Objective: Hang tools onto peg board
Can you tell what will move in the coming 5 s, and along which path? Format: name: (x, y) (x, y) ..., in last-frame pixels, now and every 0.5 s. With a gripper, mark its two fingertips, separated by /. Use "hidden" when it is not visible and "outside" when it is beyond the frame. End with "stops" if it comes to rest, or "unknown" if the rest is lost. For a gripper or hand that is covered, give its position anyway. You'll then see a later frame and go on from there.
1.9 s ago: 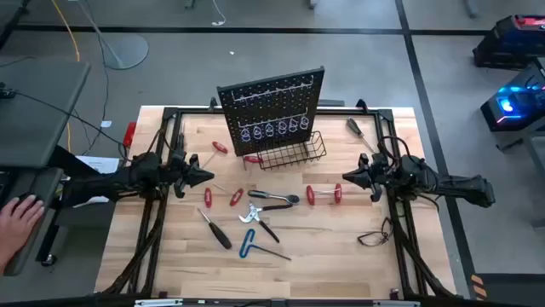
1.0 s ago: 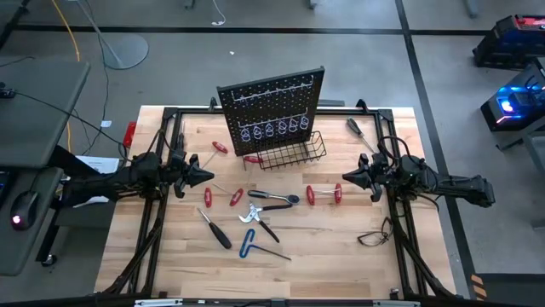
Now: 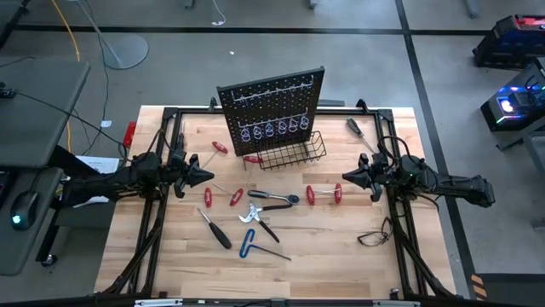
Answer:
robot's left gripper: (214, 177)/(214, 177) (214, 177)/(214, 177) (214, 177)/(214, 177) (214, 177)/(214, 177) (214, 177)/(214, 177) (214, 177)/(214, 177) (214, 177)/(214, 177) (210, 171)/(210, 171) (218, 188)/(218, 188) (234, 216)/(234, 216) (240, 216)/(240, 216)
robot's right gripper: (342, 176)/(342, 176) (342, 177)/(342, 177) (342, 177)/(342, 177) (342, 177)/(342, 177) (342, 176)/(342, 176) (368, 136)/(368, 136) (349, 180)/(349, 180) (338, 208)/(338, 208) (339, 215)/(340, 207) (321, 203)/(320, 194) (316, 199)/(316, 194)

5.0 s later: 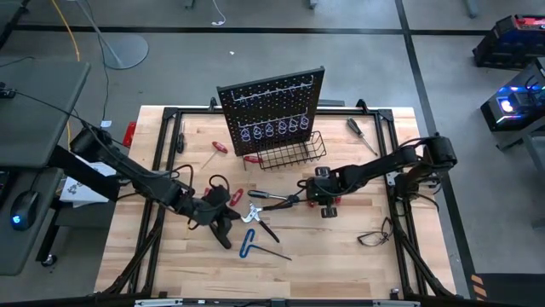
red T-handle hex key: (316, 196) (317, 198) (300, 167) (275, 134) (259, 130) (256, 130) (238, 119) (234, 136) (242, 134) (246, 131) (248, 129)
robot's left gripper: (240, 216)/(240, 216) (249, 211)/(249, 211) (261, 182)/(261, 190) (256, 130)/(264, 147) (250, 122)/(259, 133) (256, 123)/(259, 127) (238, 117)/(239, 118) (235, 133)/(236, 135) (243, 128)/(244, 131) (244, 126)/(245, 129) (246, 124)/(247, 127)
robot's right gripper: (316, 199)/(316, 194) (319, 200)/(319, 200) (304, 175)/(304, 175) (277, 127)/(277, 127) (261, 129)/(261, 129) (259, 130)/(259, 130) (264, 130)/(266, 123) (296, 120)/(302, 110) (302, 120)/(308, 110) stops

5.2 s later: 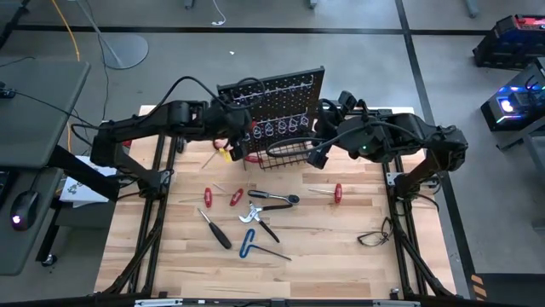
large black screwdriver: (217, 232) (217, 232) (217, 232) (217, 232) (217, 232) (220, 228) (225, 214) (233, 126) (236, 86) (240, 86) (244, 90)
robot's left gripper: (247, 124)/(248, 127) (247, 122)/(251, 132) (237, 169)/(241, 181) (220, 221)/(218, 233) (218, 225)/(212, 235) (218, 225)/(214, 233) (224, 222)/(223, 227) (230, 98)/(234, 104) (240, 81)/(244, 85) (242, 78)/(245, 82) (249, 82)/(249, 87)
robot's right gripper: (302, 125)/(307, 115) (302, 125)/(307, 115) (306, 131)/(310, 121) (310, 140)/(313, 130) (309, 142)/(313, 132) (309, 142)/(313, 132) (309, 143)/(313, 133) (305, 136)/(309, 125) (314, 129)/(318, 119) (313, 130)/(317, 120) (304, 124)/(308, 113)

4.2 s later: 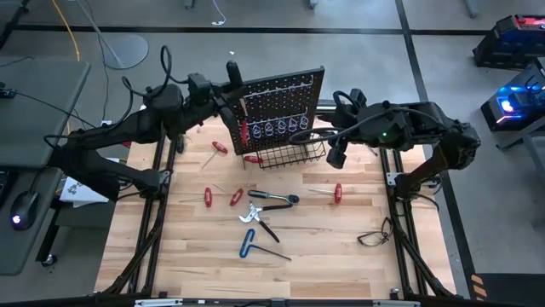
large black screwdriver: (237, 84) (242, 88) (246, 92) (251, 96) (258, 103) (263, 109) (286, 105) (311, 89) (316, 71) (314, 68) (310, 65)
robot's left gripper: (241, 81)/(245, 85) (241, 75)/(243, 79) (259, 88)/(260, 93) (264, 98)/(263, 104) (270, 106)/(269, 112) (276, 114)/(275, 120) (271, 110)/(271, 124) (250, 113)/(252, 124) (234, 111)/(234, 121) stops
robot's right gripper: (313, 130)/(318, 119) (313, 130)/(317, 120) (290, 115)/(292, 104) (271, 126)/(270, 112) (264, 126)/(266, 111) (266, 127)/(267, 119) (281, 129)/(281, 125) (319, 103)/(321, 100) (315, 79)/(318, 77) (305, 79)/(307, 78) (305, 77)/(308, 75)

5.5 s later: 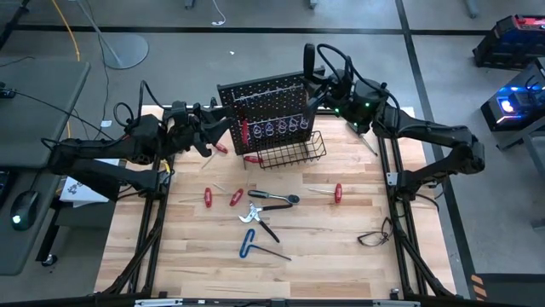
robot's left gripper: (232, 108)/(234, 118) (232, 109)/(234, 119) (232, 111)/(234, 122) (242, 139)/(245, 151) (246, 211)/(242, 225) (257, 239)/(251, 251) (262, 242)/(259, 253) (250, 248)/(249, 249) (249, 239)/(249, 239) (248, 238)/(248, 238) (238, 243)/(238, 243)
robot's right gripper: (302, 76)/(305, 74) (301, 77)/(310, 71) (307, 76)/(316, 69) (332, 76)/(341, 68) (324, 98)/(330, 90) (322, 124)/(327, 115) (322, 136)/(326, 126) (323, 138)/(327, 128) (332, 133)/(336, 123) (332, 136)/(336, 125) (328, 139)/(331, 129)

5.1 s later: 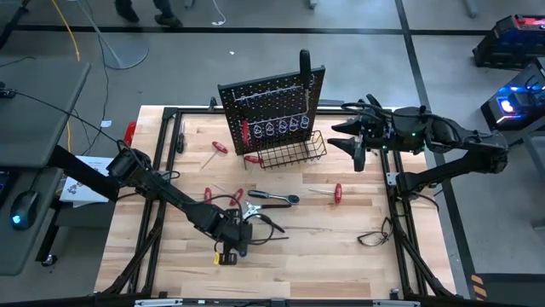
blue T-handle hex key: (254, 240) (254, 240) (254, 240) (243, 232) (243, 232) (243, 230) (241, 219) (241, 218) (244, 228) stops
robot's left gripper: (240, 242)/(240, 242) (238, 240)/(238, 240) (239, 238)/(239, 238) (238, 240)/(238, 240) (229, 238)/(229, 238) (228, 236)/(228, 236) (233, 228)/(233, 228) (227, 208)/(227, 208) (227, 229)/(227, 229) (235, 233)/(235, 233) (235, 227)/(235, 227)
robot's right gripper: (328, 140)/(331, 129) (327, 139)/(330, 129) (294, 186)/(295, 176) (289, 183)/(290, 173) (288, 181)/(290, 171) (287, 193)/(289, 183) (272, 219)/(273, 209) stops

